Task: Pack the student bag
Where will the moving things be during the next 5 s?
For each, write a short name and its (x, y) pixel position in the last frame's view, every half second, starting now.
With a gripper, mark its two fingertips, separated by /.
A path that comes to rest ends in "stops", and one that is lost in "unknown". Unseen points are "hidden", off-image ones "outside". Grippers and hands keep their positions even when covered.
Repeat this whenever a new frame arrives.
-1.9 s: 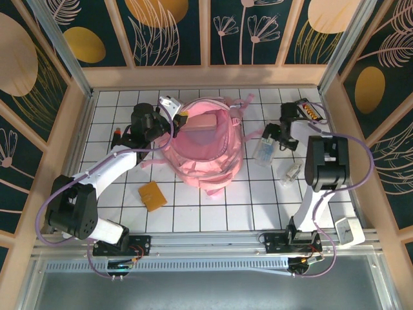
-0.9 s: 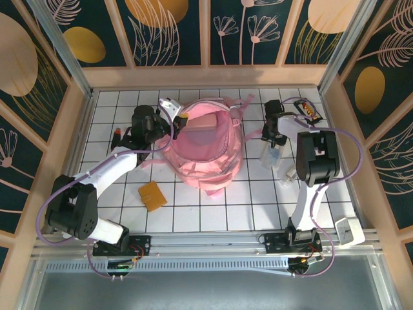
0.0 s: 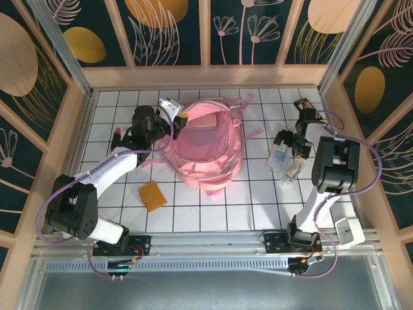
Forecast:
clear packet with blue stationery: (279, 156) (279, 156) (277, 155) (264, 144) (237, 135) (207, 129) (193, 125) hidden hidden hidden hidden
robot's left gripper: (184, 113)/(186, 114) (185, 114)/(187, 115) (185, 114)/(187, 116) (184, 115)/(186, 116) (183, 113)/(186, 115) (185, 111)/(187, 113) (186, 112)/(188, 113) (183, 110)/(192, 116) (147, 114)/(161, 110) (160, 137)/(165, 133) (161, 129)/(164, 127)
robot's right gripper: (278, 145)/(296, 154) (274, 146)/(294, 153) (276, 145)/(285, 149) (271, 138)/(272, 139) (228, 142)/(228, 142) (208, 131)/(208, 132) (202, 117)/(204, 130) (218, 123)/(231, 126) (220, 134)/(232, 123) (226, 132)/(239, 135) (224, 133)/(239, 136)

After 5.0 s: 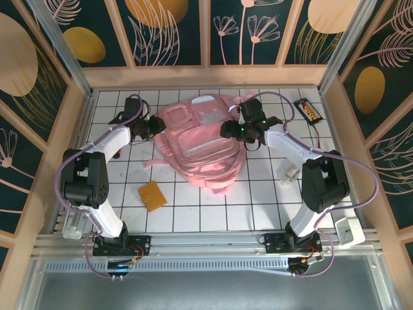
pink backpack: (202, 140) (201, 131) (203, 127) (206, 127) (208, 127) (210, 125) (213, 122) (216, 120) (215, 118) (214, 118) (211, 119)
robot's left gripper: (161, 129)/(164, 127) (162, 113)/(169, 113) (177, 113)/(185, 117) (192, 119)/(198, 122) (196, 129)/(197, 129) (198, 119)/(198, 119) (198, 104)/(198, 104) (198, 104)/(198, 104) (198, 103)/(198, 103) (195, 101)/(195, 101) (194, 101)/(194, 101)
robot's right gripper: (224, 133)/(239, 136) (230, 140)/(230, 140) (234, 120)/(234, 120) (237, 113)/(237, 113) (239, 113)/(239, 113) (243, 100)/(256, 103) (190, 152)/(201, 150) (188, 139)/(199, 139) (189, 136)/(203, 139) (187, 132)/(200, 135) (194, 133)/(194, 133)

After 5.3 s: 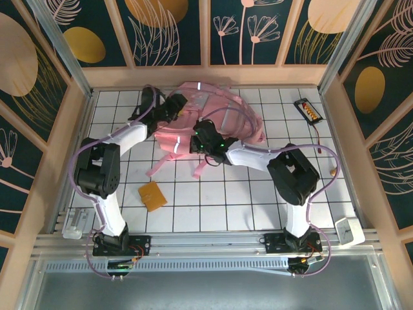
pink backpack: (208, 121) (208, 122) (208, 124) (208, 125) (208, 127) (208, 127) (208, 127) (203, 126) (198, 125) stops
robot's left gripper: (182, 107)/(186, 101) (168, 119)/(177, 134) (183, 133)/(183, 144) (185, 136)/(185, 136) (186, 138)/(186, 138) (187, 139)/(187, 139) (187, 141)/(187, 141) (180, 138)/(180, 138) (164, 113)/(170, 127) (193, 141)/(191, 156) (197, 150)/(195, 158)
robot's right gripper: (193, 142)/(194, 142) (194, 144)/(194, 144) (195, 147)/(195, 147) (196, 148)/(204, 145) (195, 139)/(204, 140) (200, 139)/(204, 140) (203, 141)/(203, 141) (226, 145)/(226, 145) (216, 148)/(216, 148) (206, 152)/(206, 152) (207, 158)/(207, 158)

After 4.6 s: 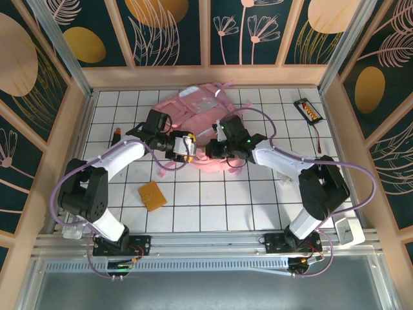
pink backpack: (200, 127) (198, 127) (198, 127) (196, 127) (194, 128) (196, 128) (196, 128) (195, 128) (194, 130) (192, 134) (192, 133)
robot's left gripper: (194, 142)/(192, 157) (197, 150)/(196, 155) (196, 153)/(196, 153) (193, 148)/(193, 148) (180, 143)/(180, 143) (193, 144)/(193, 158) (197, 140)/(197, 152) (201, 148)/(201, 150) (198, 145)/(198, 145) (187, 152)/(187, 153) (190, 147)/(190, 147)
robot's right gripper: (206, 152)/(206, 152) (206, 158)/(207, 158) (208, 160)/(208, 160) (227, 144)/(227, 144) (233, 137)/(233, 137) (206, 152)/(206, 152) (208, 150)/(208, 150) (209, 150)/(209, 150) (223, 142)/(223, 142) (244, 128)/(244, 128) (207, 147)/(213, 145)

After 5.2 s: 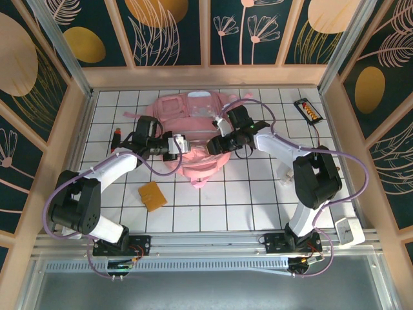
robot's left gripper: (190, 146)/(190, 147) (189, 146)/(189, 146) (185, 146)/(185, 146) (182, 142)/(184, 158) (195, 150)/(195, 161) (193, 158)/(192, 161) (193, 154)/(193, 154) (192, 142)/(192, 143) (192, 143)/(192, 143) (192, 143)/(192, 143) (188, 148)/(188, 148)
robot's right gripper: (208, 151)/(215, 148) (208, 158)/(211, 157) (227, 142)/(227, 142) (213, 148)/(216, 147) (219, 152)/(222, 148) (221, 151)/(225, 147) (217, 153)/(221, 148) (207, 153)/(212, 148) (201, 154)/(207, 150) (203, 150)/(203, 150) (229, 140)/(229, 140)

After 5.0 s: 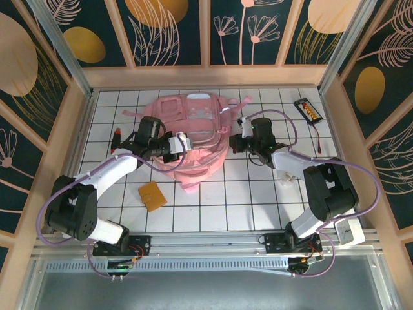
robot's left gripper: (188, 148)/(188, 148) (189, 147)/(189, 147) (190, 148)/(190, 148) (191, 147)/(191, 147) (191, 148)/(191, 148) (190, 148)/(190, 148) (189, 150)/(189, 150) (188, 151)/(188, 151) (188, 156)/(188, 156) (187, 159)/(187, 159) (183, 135)/(188, 151)
robot's right gripper: (229, 140)/(229, 140) (205, 155)/(208, 152) (199, 157)/(203, 155) (199, 155)/(200, 155) (200, 157)/(200, 156) (204, 155)/(204, 155) (209, 155)/(209, 155) (228, 147)/(228, 147) (227, 134)/(227, 134) (223, 129)/(225, 128) (245, 100)/(267, 97)

